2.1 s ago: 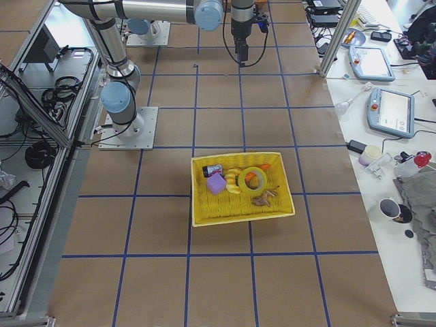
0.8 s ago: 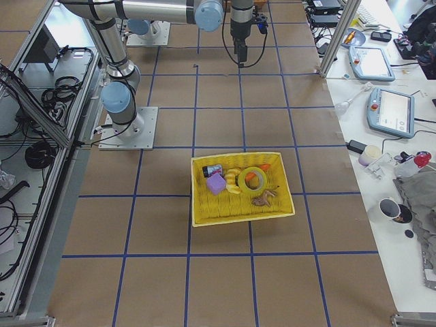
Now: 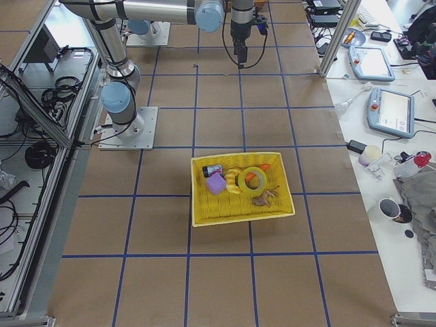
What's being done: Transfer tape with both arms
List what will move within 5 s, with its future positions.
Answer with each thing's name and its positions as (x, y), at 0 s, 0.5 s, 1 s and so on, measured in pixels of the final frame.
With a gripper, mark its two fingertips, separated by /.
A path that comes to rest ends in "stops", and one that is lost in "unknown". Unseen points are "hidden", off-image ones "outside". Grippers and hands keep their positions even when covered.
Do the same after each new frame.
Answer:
yellow tape roll: (252, 181) (252, 181) (252, 181) (252, 181) (252, 181) (252, 181) (252, 181) (252, 181) (255, 152) (258, 115) (258, 86)
robot's right gripper: (237, 55)/(240, 68) (236, 57)/(239, 69) (236, 57)/(240, 70) (243, 73)/(245, 87) (247, 115)/(252, 134) (253, 151)/(259, 171) (252, 161)/(258, 179) (252, 166)/(255, 177) (254, 162)/(256, 167) (262, 117)/(263, 121) (257, 70)/(256, 73)

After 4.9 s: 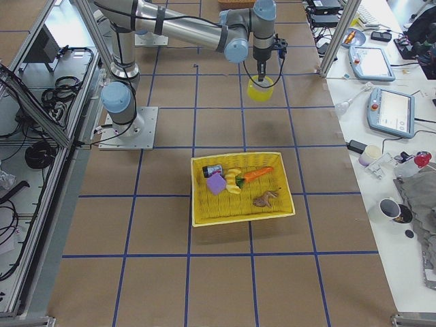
yellow tape roll: (260, 89) (252, 78) (247, 71) (246, 70) (246, 70) (246, 70) (246, 70) (246, 70) (247, 69) (249, 67) hidden
robot's left gripper: outside outside outside outside outside outside (248, 27)/(251, 37) (247, 50)/(250, 59) (245, 59)/(247, 66) (247, 60)/(248, 62) (253, 30)/(254, 32)
robot's right gripper: (260, 78)/(260, 81) (250, 63)/(249, 65) (249, 62)/(249, 64) (249, 60)/(248, 63) (259, 49)/(255, 60) (263, 59)/(261, 72) (254, 59)/(254, 73) (251, 57)/(251, 71) stops

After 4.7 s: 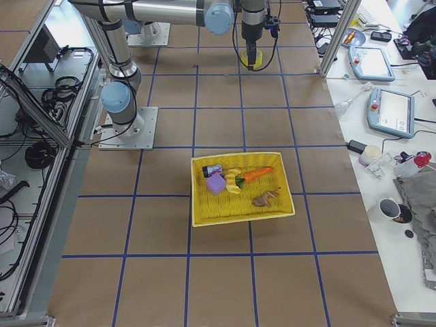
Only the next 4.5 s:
robot's left gripper: (250, 50)/(250, 53) (254, 11)/(255, 12) outside outside outside outside outside outside outside outside
robot's right gripper: (249, 56)/(250, 69) (249, 56)/(250, 70) (249, 56)/(250, 70) (249, 56)/(250, 70) (249, 57)/(250, 71) (245, 52)/(247, 66) (243, 49)/(245, 61) (241, 46)/(243, 57) (238, 39)/(240, 52) (234, 39)/(236, 52)

